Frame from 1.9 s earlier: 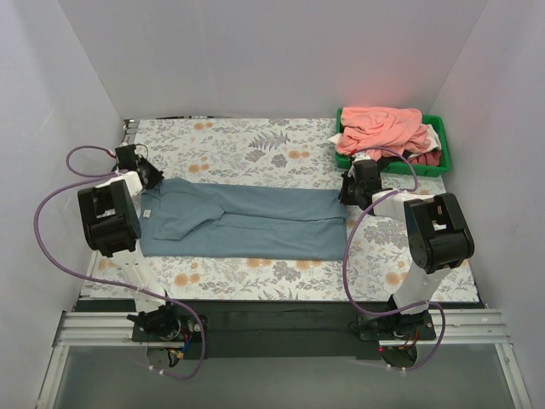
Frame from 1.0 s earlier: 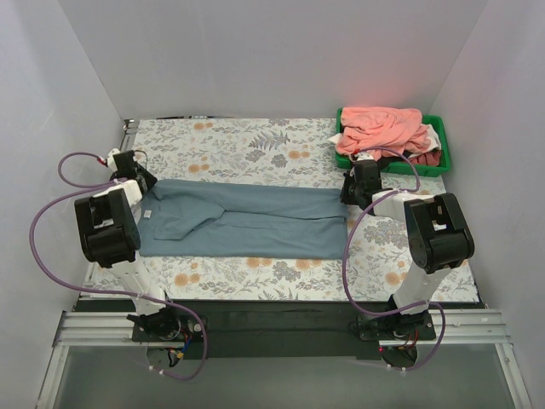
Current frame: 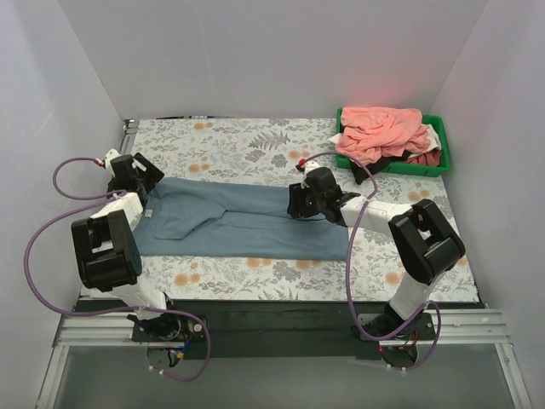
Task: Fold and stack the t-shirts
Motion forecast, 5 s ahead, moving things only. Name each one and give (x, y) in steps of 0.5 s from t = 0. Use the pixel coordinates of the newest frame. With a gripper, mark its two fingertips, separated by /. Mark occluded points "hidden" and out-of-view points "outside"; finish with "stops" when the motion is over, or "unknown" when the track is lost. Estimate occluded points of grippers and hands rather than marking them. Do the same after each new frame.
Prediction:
blue-grey t-shirt: (241, 221) (258, 220) (270, 221) stops
robot's left gripper: (141, 189)/(157, 172) (143, 190)/(160, 173) (147, 188)/(163, 171) (152, 192)/(168, 176) (155, 191)/(170, 175) (155, 190)/(171, 174) (157, 189)/(173, 173) (159, 189)/(174, 173) (160, 190)/(176, 174) (167, 196)/(185, 181) (187, 218)/(199, 210)
robot's right gripper: (288, 210)/(300, 207) (309, 212)/(321, 212) (345, 215)/(359, 217) (273, 206)/(283, 202) (240, 221)/(247, 216) (232, 229)/(239, 224) (228, 227)/(235, 221) (231, 221)/(231, 221) (231, 213)/(231, 213) (245, 236)/(245, 236) (250, 236)/(250, 236)

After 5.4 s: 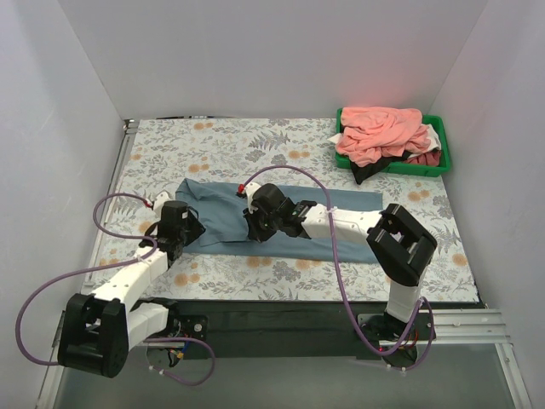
robot's left gripper: (191, 232)/(201, 225) (196, 242)/(203, 236) (198, 238)/(200, 237) (195, 235)/(197, 234) (199, 241)/(200, 239) (191, 247)/(209, 229) (176, 196)/(193, 180) (176, 183)/(189, 171) (181, 182)/(188, 175) (183, 179)/(189, 174) (186, 178)/(188, 177)
robot's right gripper: (249, 236)/(249, 236) (249, 235)/(249, 235) (251, 235)/(251, 235) (252, 237)/(252, 237) (252, 237)/(252, 237) (253, 244)/(259, 239) (282, 219)/(292, 214) (339, 195)/(351, 195) (358, 199)/(371, 200) (365, 200)/(379, 203) (369, 198)/(382, 201)

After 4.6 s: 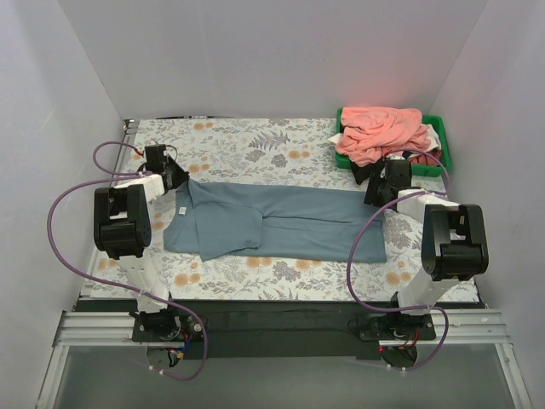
blue-grey t-shirt: (274, 222) (274, 222) (274, 222) (274, 222) (274, 222) (274, 222) (268, 219) (264, 219) (261, 222) (260, 222) (258, 214)
robot's left gripper: (185, 178)/(188, 176) (185, 178)/(187, 177) (181, 181)/(182, 180) (170, 177)/(183, 165) (209, 174)/(224, 163) (207, 195)/(221, 183) (206, 173)/(221, 163) (214, 158)/(232, 151) (209, 150)/(232, 140) (202, 190)/(224, 180) (219, 167)/(242, 162)
robot's right gripper: (367, 199)/(380, 202) (371, 198)/(381, 200) (378, 198)/(378, 198) (375, 199)/(382, 201) (344, 196)/(359, 197) (333, 210)/(345, 210) (325, 213)/(337, 214) (299, 238)/(311, 236) (307, 232)/(322, 227) (310, 246)/(323, 241) (294, 256)/(306, 251)

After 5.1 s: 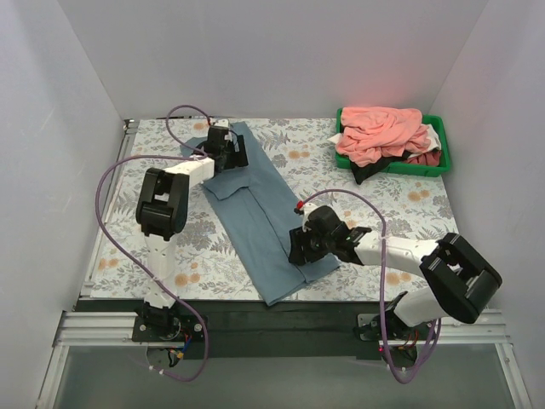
robot's left gripper: (224, 165)/(247, 162) (243, 155)/(264, 158) (258, 153)/(277, 158) (247, 134)/(271, 139) (195, 211)/(220, 202) (196, 236)/(218, 225) (202, 254)/(222, 245) (213, 279)/(228, 272) (217, 287)/(229, 282) (222, 291)/(229, 288) (234, 288)/(237, 287)
robot's right gripper: (289, 260)/(301, 255) (260, 270)/(272, 263) (258, 268)/(270, 261) (278, 266)/(293, 259) (290, 284)/(304, 277) (292, 291)/(300, 288) (298, 289)/(298, 289) (309, 287)/(309, 287) stops

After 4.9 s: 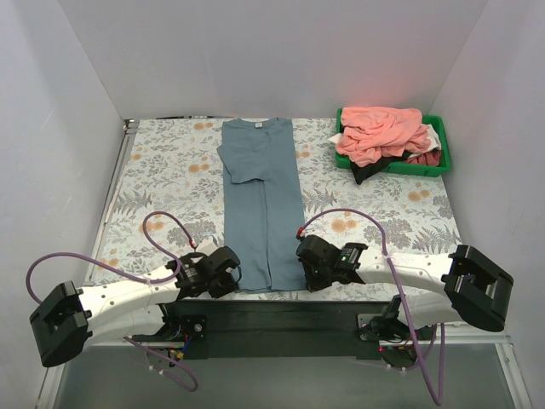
blue-grey t-shirt: (262, 207) (263, 206) (262, 200) (261, 187) (261, 176) stops
robot's left gripper: (234, 288)/(236, 287) (231, 284)/(233, 283) (235, 265)/(237, 264) (231, 222)/(233, 221) (229, 187)/(231, 186) (228, 184)/(230, 183) (215, 182)/(232, 172) (212, 187)/(231, 178) (215, 209)/(233, 201) (216, 219)/(235, 211) (215, 224)/(234, 216)
robot's right gripper: (308, 287)/(308, 287) (310, 280)/(310, 280) (306, 258)/(306, 258) (298, 224)/(298, 224) (296, 182)/(296, 182) (297, 175)/(297, 175) (288, 172)/(302, 168) (283, 163)/(298, 158) (297, 203)/(312, 199) (297, 216)/(309, 213) (302, 219)/(305, 218)

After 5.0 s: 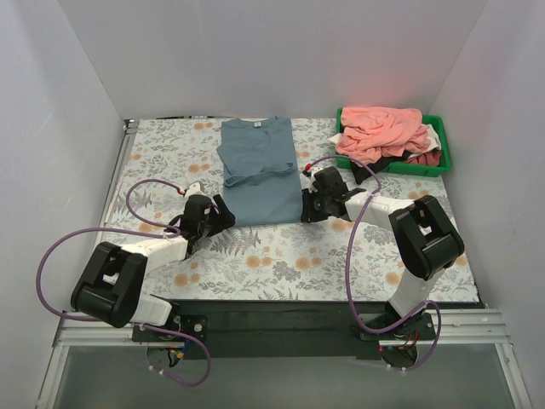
blue-grey t-shirt: (261, 174) (261, 174) (261, 174) (261, 176) (261, 184) (265, 192) (265, 192) (265, 188) (272, 191) (279, 196) (281, 196)
robot's left gripper: (215, 224)/(234, 216) (220, 224)/(231, 219) (229, 223)/(231, 222) (230, 221)/(232, 220) (234, 217)/(236, 217) (239, 219)/(241, 218) (241, 218)/(243, 217) (249, 212)/(250, 211) (255, 218)/(257, 217) (260, 216)/(261, 216) (259, 209)/(261, 208)
robot's right gripper: (302, 219)/(305, 218) (303, 219)/(303, 219) (301, 218)/(301, 218) (305, 219)/(305, 219) (313, 211)/(313, 211) (323, 203)/(323, 203) (315, 185)/(315, 185) (317, 168)/(317, 168) (329, 162)/(329, 162) (326, 164)/(326, 164) (316, 149)/(316, 149)

